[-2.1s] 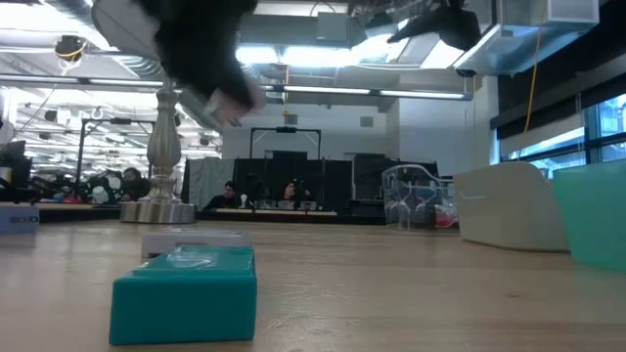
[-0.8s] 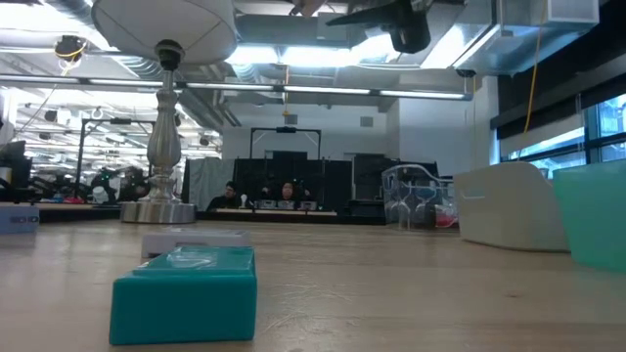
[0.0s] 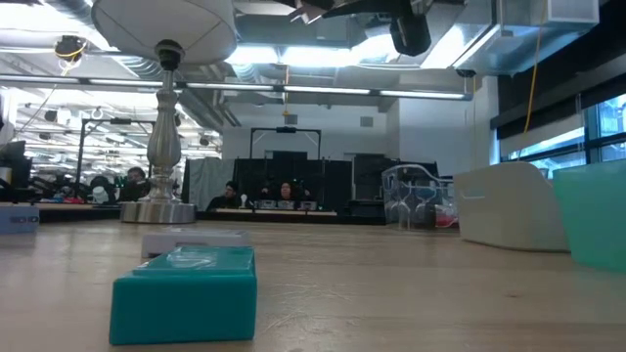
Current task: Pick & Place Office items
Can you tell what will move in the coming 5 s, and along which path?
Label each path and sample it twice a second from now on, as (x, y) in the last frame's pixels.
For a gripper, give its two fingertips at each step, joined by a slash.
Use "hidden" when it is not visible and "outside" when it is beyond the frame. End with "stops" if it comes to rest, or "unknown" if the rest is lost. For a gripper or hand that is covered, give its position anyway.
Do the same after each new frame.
small pink box: (314, 5) (316, 3) (316, 3) (327, 8) (395, 36) (495, 71) (557, 115) hidden hidden hidden hidden
robot's left gripper: (327, 13)/(334, 8) (328, 10)/(334, 8) (328, 11)/(333, 8) (328, 6)/(334, 0) (318, 15)/(324, 13) (314, 15)/(323, 16) (315, 26)/(324, 27) (310, 31)/(322, 28) (313, 36)/(325, 24) (190, 85)/(160, 57) outside
robot's right gripper: outside/(323, 14) outside/(325, 21) outside/(322, 11) outside/(324, 16) (375, 24)/(385, 42) (495, 75)/(506, 83) (541, 113)/(555, 117) (582, 201)/(602, 201) (573, 214)/(598, 215) (574, 214)/(615, 215) (575, 214)/(619, 215)

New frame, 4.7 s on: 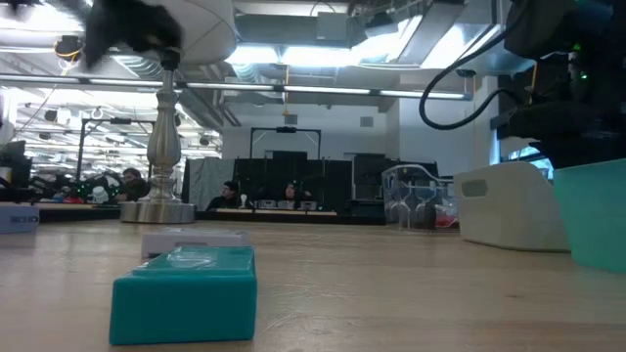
white plastic bin: (529, 207) (529, 207) (529, 207) (529, 207) (529, 207) (529, 207) (527, 207) (521, 207) (515, 207) stops
robot's left gripper: (79, 71)/(1, 17) outside outside outside outside outside outside outside outside outside outside
robot's right gripper: (575, 214)/(619, 215) (572, 213)/(616, 215) (525, 202)/(569, 212) (504, 197)/(548, 208) (497, 194)/(539, 207) (494, 193)/(536, 207) (491, 191)/(533, 206) (472, 185)/(514, 203) (444, 168)/(485, 194) (446, 169)/(486, 194) (475, 177)/(517, 196)

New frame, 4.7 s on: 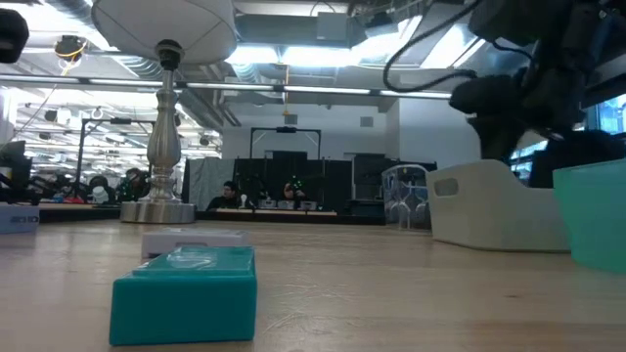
small red box: hidden hidden hidden hidden hidden hidden (14, 231) (119, 123) hidden (296, 4) (334, 12)
robot's left gripper: outside outside outside outside outside outside outside (125, 133)/(99, 135) outside (295, 6)/(307, 1) (305, 7)/(315, 1)
robot's right gripper: (481, 189)/(524, 207) (435, 123)/(470, 149) (385, 6)/(409, 45) outside/(404, 35) outside/(404, 35) outside/(404, 33) outside/(404, 33) outside/(391, 21) outside outside/(307, 12) outside/(307, 16)

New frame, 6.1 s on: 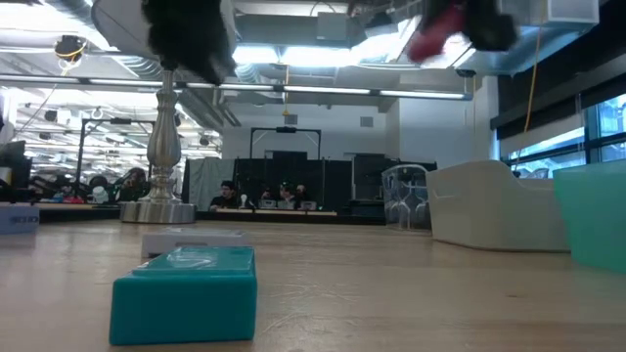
small red box: (436, 33) (534, 146) (545, 182) (547, 201) (544, 202) hidden hidden hidden hidden hidden hidden
robot's left gripper: (221, 87)/(236, 72) (201, 97)/(215, 88) (163, 111)/(168, 102) (109, 113)/(93, 92) outside outside outside outside (131, 97)/(146, 64) outside outside
robot's right gripper: (413, 28)/(422, 46) (518, 150)/(533, 154) (557, 198)/(572, 197) (546, 203)/(571, 202) (506, 182)/(544, 184) (462, 145)/(501, 155) (462, 145)/(499, 155) (460, 144)/(496, 154) (412, 116)/(451, 142) outside/(327, 8) outside

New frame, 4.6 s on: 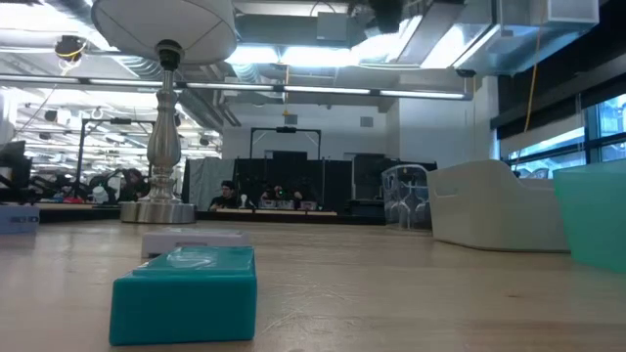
small pale grey box: hidden hidden hidden hidden hidden hidden hidden hidden (502, 53) (542, 137) (546, 178)
robot's right gripper: outside outside outside outside outside outside outside outside (487, 20)/(498, 32) (548, 145)/(564, 146) (531, 182)/(548, 179)

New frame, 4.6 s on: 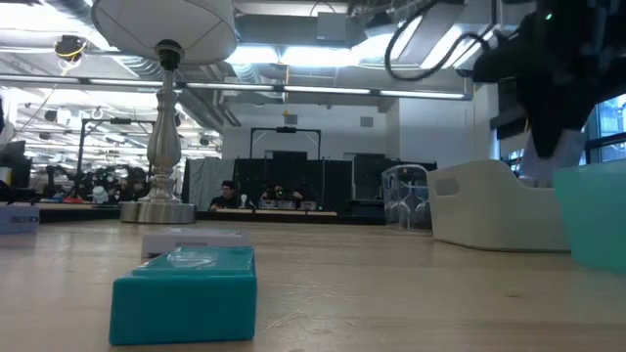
small pale grey box: (553, 158) (545, 183) (540, 198) hidden hidden hidden hidden hidden hidden hidden hidden
blue staples box: (14, 219) (14, 219) (14, 219) (14, 219) (14, 219) (14, 219) (14, 219) (13, 219) (12, 219) (175, 120) hidden
robot's left gripper: outside outside outside (306, 56)/(319, 18) (73, 140)/(23, 119) (86, 140)/(41, 139) (29, 191)/outside (23, 222)/outside outside (169, 154)/(165, 148) outside
robot's right gripper: (546, 155)/(562, 154) (528, 184)/(545, 181) (509, 186)/(535, 183) (484, 141)/(515, 146) (436, 106)/(466, 115) (432, 109)/(463, 117) (425, 108)/(455, 116) (410, 108)/(439, 118) (409, 108)/(437, 118) (374, 87)/(402, 108) outside/(304, 3)

